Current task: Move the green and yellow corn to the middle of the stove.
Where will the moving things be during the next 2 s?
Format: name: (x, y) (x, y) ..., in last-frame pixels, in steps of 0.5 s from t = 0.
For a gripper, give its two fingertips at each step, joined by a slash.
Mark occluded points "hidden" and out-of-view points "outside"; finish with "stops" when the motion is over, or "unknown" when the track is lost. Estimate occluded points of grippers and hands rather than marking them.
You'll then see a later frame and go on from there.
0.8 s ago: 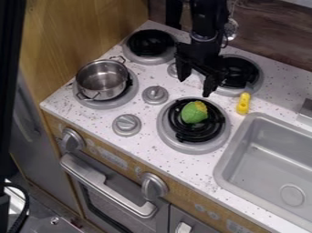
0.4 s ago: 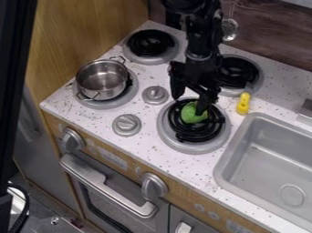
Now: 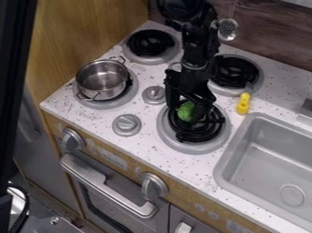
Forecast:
green and yellow toy corn: (190, 111) (190, 109) (195, 98) (169, 69) (162, 70)
black robot gripper: (172, 110)/(193, 125) (175, 111)/(197, 126) (181, 98)/(204, 111) (156, 73)/(177, 81) (147, 73)/(169, 81)

